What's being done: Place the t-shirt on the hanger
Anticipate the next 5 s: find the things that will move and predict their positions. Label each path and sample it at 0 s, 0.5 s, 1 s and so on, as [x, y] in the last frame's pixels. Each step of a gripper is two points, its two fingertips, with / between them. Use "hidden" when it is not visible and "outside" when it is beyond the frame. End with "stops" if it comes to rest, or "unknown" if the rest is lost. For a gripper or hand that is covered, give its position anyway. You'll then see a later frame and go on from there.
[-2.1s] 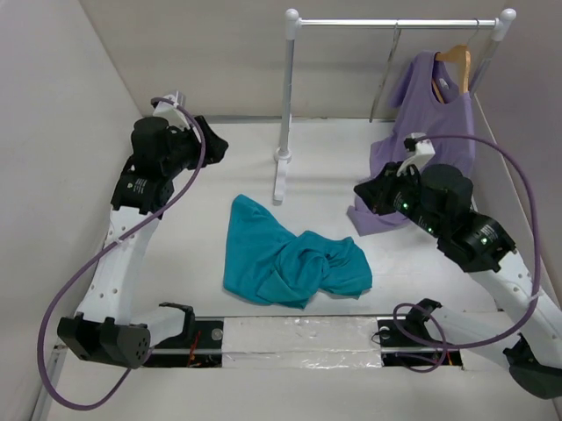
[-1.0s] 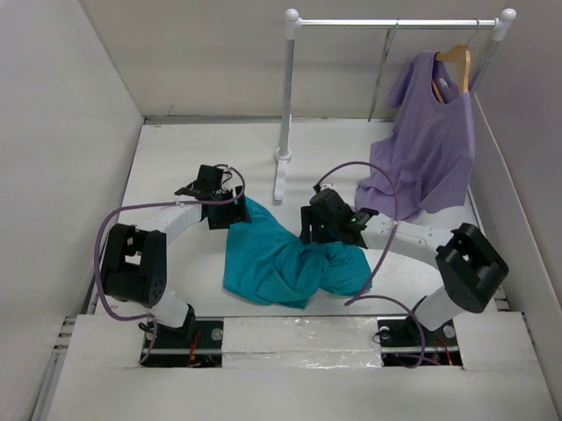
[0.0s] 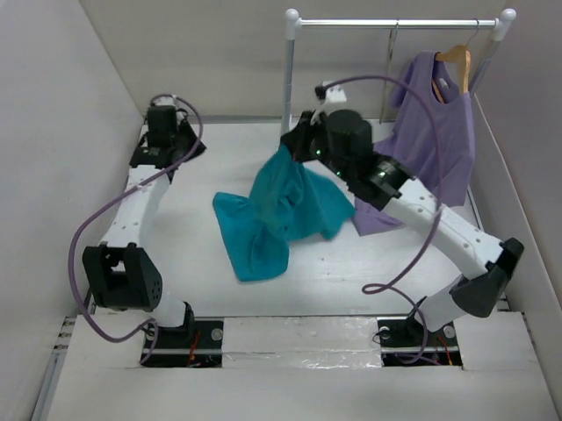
teal t-shirt: [278, 212] [297, 224] [305, 228] [283, 225] [271, 222] stops
robot's left gripper: [202, 147]/[204, 146] [216, 211]/[237, 206] [243, 223]/[249, 222] [216, 218]/[219, 218] [194, 202]/[215, 200] [235, 233]/[252, 228] [244, 247]/[262, 239] [243, 244]/[246, 243] [232, 244]/[238, 242] [261, 197]/[264, 197] [301, 199]/[308, 201]
robot's right gripper: [284, 135]/[284, 135] [348, 186]/[348, 186] [361, 232]/[378, 238] [330, 218]/[330, 218] [356, 201]/[372, 204] [291, 210]/[304, 208] [267, 214]/[279, 212] [287, 189]/[287, 189] [323, 161]/[336, 162] [321, 205]/[321, 205] [354, 191]/[354, 191]

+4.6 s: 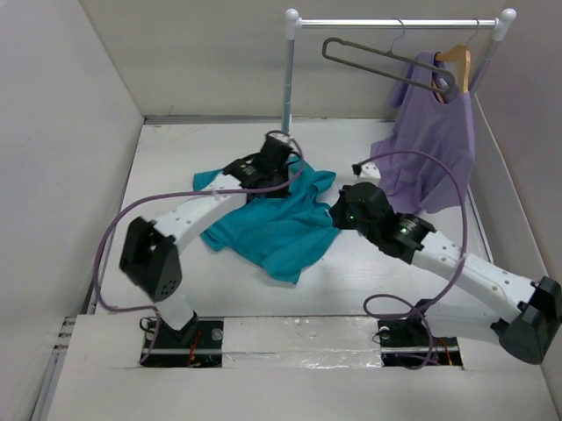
robot's left gripper: [282, 192]/[286, 192] [299, 199]/[306, 200] [302, 193]/[308, 194] [303, 192]/[306, 192] [304, 184]/[307, 184] [296, 187]/[299, 187] [300, 188]/[303, 188] [303, 186]/[306, 186] stops
robot's right gripper: [331, 208]/[331, 208] [355, 194]/[356, 194] [353, 198]/[356, 199] [345, 196]/[359, 199] [328, 234]/[348, 239] [324, 241]/[324, 241] [329, 227]/[349, 231] [383, 70]/[406, 75] [389, 71]/[413, 73] [391, 77]/[404, 78] [396, 81]/[397, 81]

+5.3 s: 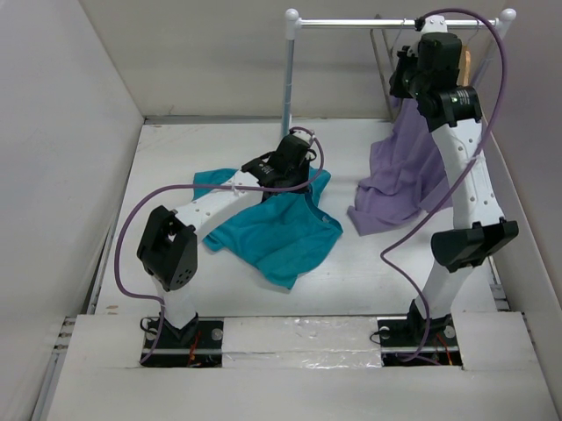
teal t-shirt: [271, 222] [271, 222] [271, 222] [271, 221] [270, 220] [270, 219] [276, 207] [283, 203] [292, 193] [315, 168] [337, 139]
grey hanger: [386, 69] [403, 79] [385, 157] [361, 213] [350, 223] [330, 216] [313, 189] [316, 196] [324, 202] [335, 158] [359, 132]
robot's left gripper: [304, 186]/[307, 186] [304, 185]/[307, 185] [308, 180]/[311, 180] [310, 179]/[313, 179] [309, 177]/[312, 178] [313, 179]/[316, 179] [312, 176]/[315, 177] [300, 165]/[303, 165] [307, 147]/[310, 147] [298, 169]/[318, 178] [258, 99]/[287, 106]
robot's right gripper: [395, 78]/[395, 78] [409, 90]/[409, 90] [394, 172]/[394, 172] [370, 231]/[370, 231] [360, 234]/[360, 234] [339, 227]/[339, 227] [322, 199]/[322, 199] [326, 209]/[326, 209] [335, 218]/[335, 218] [338, 175]/[338, 175] [370, 157]/[370, 157]

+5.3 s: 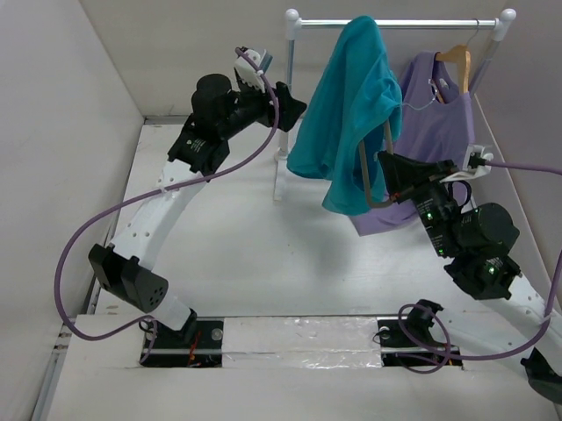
teal t-shirt: [350, 121] [331, 137] [311, 142] [294, 132] [303, 122] [320, 111] [305, 124] [297, 135] [300, 133] [313, 140] [327, 155]
grey hanger: [374, 116] [356, 132] [339, 130] [318, 112] [328, 82] [330, 82] [319, 94] [313, 97] [312, 92] [330, 105] [352, 121]
robot's left gripper: [279, 91]/[306, 104] [300, 82]/[319, 95] [302, 106]/[304, 108] [284, 150]/[287, 151] [272, 175]/[275, 176] [266, 91]/[281, 98] [289, 74]/[306, 78] [298, 60]/[301, 61] [287, 95]/[297, 99] [305, 105]/[318, 111] [330, 106]/[349, 116]
robot's right gripper: [379, 150]/[379, 150] [364, 163]/[364, 163] [359, 164]/[359, 164] [331, 142]/[331, 142] [329, 111]/[329, 111] [347, 109]/[347, 109] [326, 130]/[326, 130] [321, 139]/[321, 139] [322, 121]/[322, 121] [346, 130]/[346, 130] [363, 144]/[363, 144]

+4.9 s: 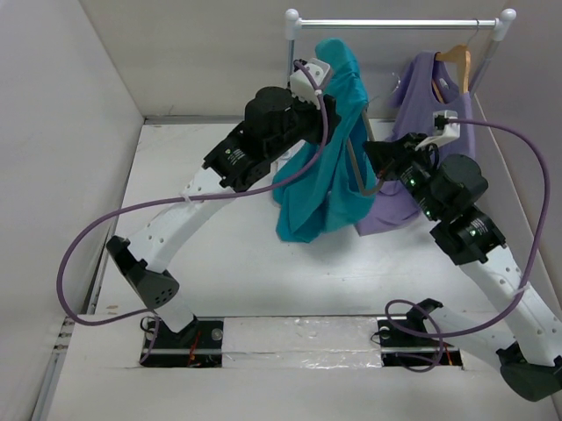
teal t-shirt: [328, 153] [325, 157] [327, 153] [321, 141] [320, 130] [316, 129] [314, 122] [309, 126] [305, 129] [300, 128] [299, 127]
grey hanger: [353, 119] [351, 121] [352, 111] [334, 103] [336, 102] [330, 103] [323, 96] [309, 102] [307, 107] [304, 107] [303, 106]
robot's left gripper: [323, 108]/[340, 117] [335, 106]/[351, 115] [363, 128]/[366, 131] [331, 110]/[352, 119] [305, 75]/[331, 71] [333, 82]/[358, 78] [341, 76]/[347, 75] [321, 79]/[326, 77] [323, 85]/[327, 83] [317, 78]/[321, 75] [318, 80]/[322, 77]
robot's right gripper: [365, 141]/[365, 141] [361, 146]/[361, 146] [360, 134]/[360, 134] [344, 126]/[344, 126] [347, 131]/[347, 131] [335, 136]/[335, 136] [328, 136]/[328, 136] [343, 161]/[345, 161] [309, 189]/[313, 189] [299, 184]/[303, 183] [295, 181]/[301, 179]

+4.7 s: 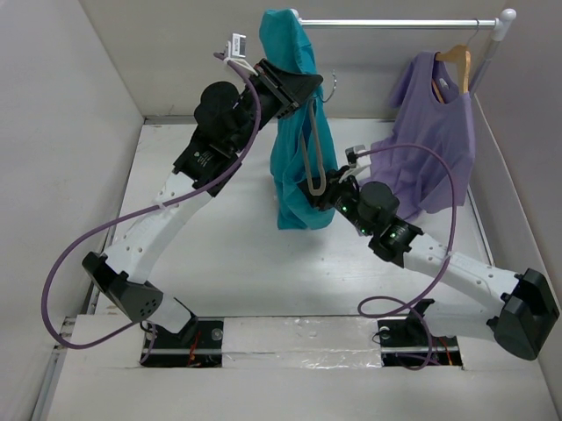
teal t-shirt: [299, 126] [299, 128] [291, 122] [287, 121] [294, 147] [294, 165] [293, 205] [293, 219] [293, 224] [292, 227] [291, 230]
grey hanger: [302, 105] [303, 107] [294, 95] [295, 88] [298, 105] [300, 120] [291, 173] [291, 191] [291, 198] [292, 202] [293, 205]
robot's left gripper: [317, 78]/[320, 76] [318, 80]/[322, 77] [310, 76]/[314, 73] [303, 59]/[308, 57] [307, 90]/[312, 89] [310, 104]/[314, 103] [298, 158]/[301, 155] [299, 179]/[302, 176] [303, 183]/[305, 180] [302, 190]/[305, 187] [305, 192]/[307, 189]
robot's right gripper: [298, 181]/[303, 179] [294, 180]/[296, 179] [302, 180]/[302, 180] [320, 203]/[320, 203] [331, 196]/[331, 196] [300, 184]/[300, 184] [294, 209]/[310, 206] [305, 216]/[317, 215] [306, 220]/[306, 220] [307, 190]/[307, 190] [300, 199]/[314, 199]

